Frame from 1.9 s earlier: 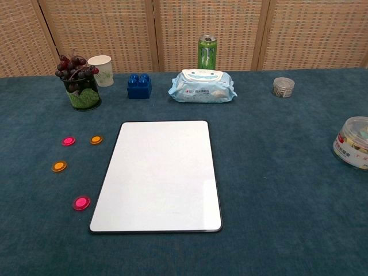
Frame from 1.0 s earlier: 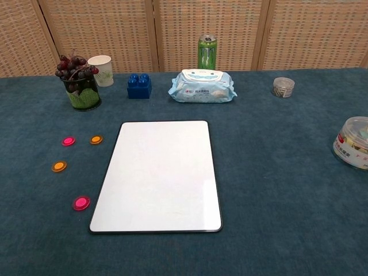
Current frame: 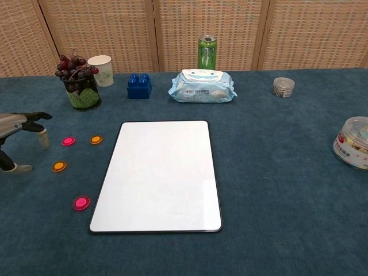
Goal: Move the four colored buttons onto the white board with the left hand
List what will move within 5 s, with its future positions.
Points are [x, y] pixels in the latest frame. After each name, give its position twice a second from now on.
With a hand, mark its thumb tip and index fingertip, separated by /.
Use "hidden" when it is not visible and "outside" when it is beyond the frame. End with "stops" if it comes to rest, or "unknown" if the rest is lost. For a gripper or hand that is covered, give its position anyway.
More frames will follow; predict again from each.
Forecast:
orange round button: [59, 166] [59, 166] [60, 164] [77, 138] [114, 131] [132, 137] stops
orange round button: [96, 139] [96, 139] [96, 139] [96, 139] [96, 139] [96, 139] [96, 139] [96, 139] [96, 139] [97, 139] [115, 132]
left robot hand: [32, 167]/[47, 149] [50, 172]/[62, 156] [56, 171]/[65, 157] [73, 144]/[82, 131] [112, 137]/[118, 125] [129, 141]/[141, 108] [105, 137]/[117, 115] [91, 141]/[102, 125] [92, 145]/[100, 132] [95, 144]/[100, 134] [113, 138]/[119, 128]

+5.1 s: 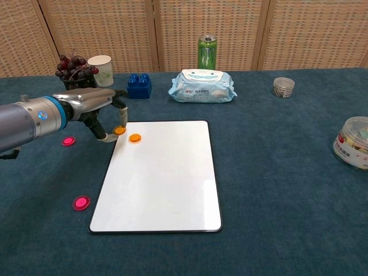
orange round button: [120, 131] [148, 131] [158, 136] stops
pink round button: [68, 141] [68, 141] hidden hidden [68, 141] [68, 141] [68, 141] [69, 140] [70, 137] [71, 130] [93, 133]
left robot hand: [117, 137]/[124, 126] [146, 137]/[151, 127] [156, 144]/[162, 129] [155, 146]/[170, 109] [124, 129]/[143, 91] [66, 131]/[79, 113] [58, 145]/[70, 130] [64, 147]/[72, 135] [66, 143]/[72, 132] [67, 136]/[74, 125] [87, 139]/[96, 128]

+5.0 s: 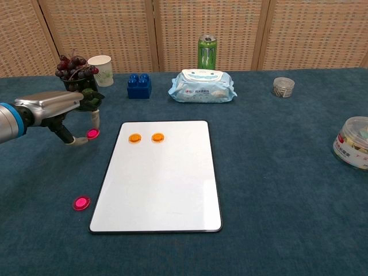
pink round button: [93, 133] [120, 143] [130, 145] [131, 150] stops
pink round button: [81, 202] [81, 202] [81, 202] [81, 202] [81, 202] [81, 202] [81, 202] [80, 203] [78, 206] [82, 190] [119, 149]
left robot hand: [87, 139]/[96, 128] [116, 150]/[123, 139] [125, 151]/[133, 140] [126, 151]/[136, 138] [115, 155]/[129, 138] [76, 188]/[97, 167] [67, 209]/[90, 186] [68, 214]/[89, 193] [71, 215]/[86, 199] [76, 199]/[90, 184] [115, 157]/[125, 144]

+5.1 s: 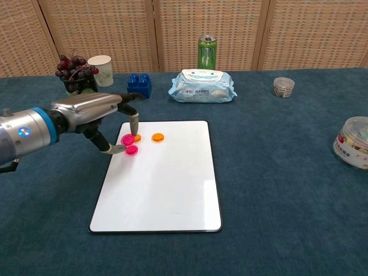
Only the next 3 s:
pink round button: [128, 140] [150, 148] [156, 147] [157, 148] stops
left robot hand: [125, 148]/[134, 135] [148, 155]/[154, 143] [155, 154]/[160, 143] [156, 155]/[161, 143] [156, 155]/[164, 141] [141, 143]/[157, 110] [66, 96]/[84, 28]

